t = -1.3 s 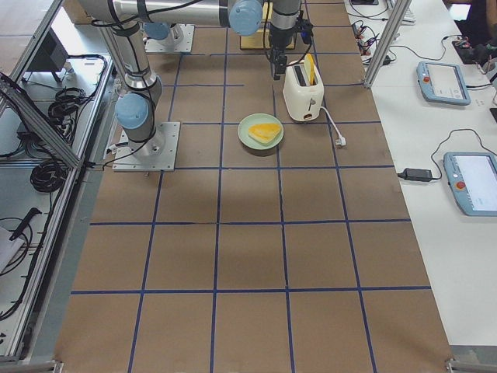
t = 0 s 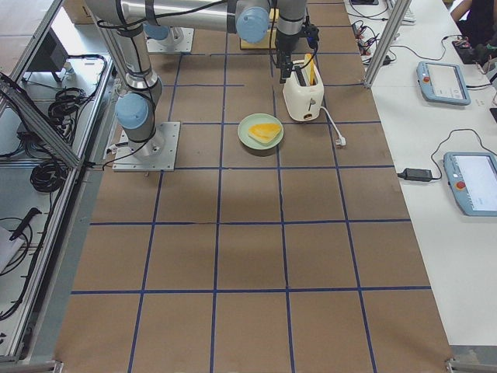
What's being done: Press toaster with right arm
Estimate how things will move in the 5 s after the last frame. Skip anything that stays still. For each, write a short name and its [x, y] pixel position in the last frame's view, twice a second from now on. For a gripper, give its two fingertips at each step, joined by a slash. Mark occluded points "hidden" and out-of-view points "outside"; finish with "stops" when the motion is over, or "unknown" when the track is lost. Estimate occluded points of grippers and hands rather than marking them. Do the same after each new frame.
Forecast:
robot gripper: [281, 83]/[283, 83] [291, 86]/[293, 86] [302, 89]/[303, 89] [313, 95]/[314, 95] [320, 101]/[322, 101] [320, 104]/[321, 104] [316, 102]/[317, 102] [314, 101]/[316, 101] [313, 103]/[314, 103] [312, 108]/[314, 108] [314, 108]/[315, 108]

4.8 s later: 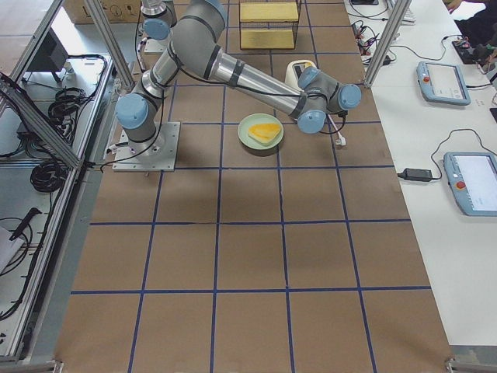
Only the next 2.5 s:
robot gripper: [312, 110]/[314, 110] [316, 106]/[317, 106] [319, 101]/[321, 101] [321, 95]/[323, 95] [306, 87]/[307, 87] [280, 80]/[281, 80]

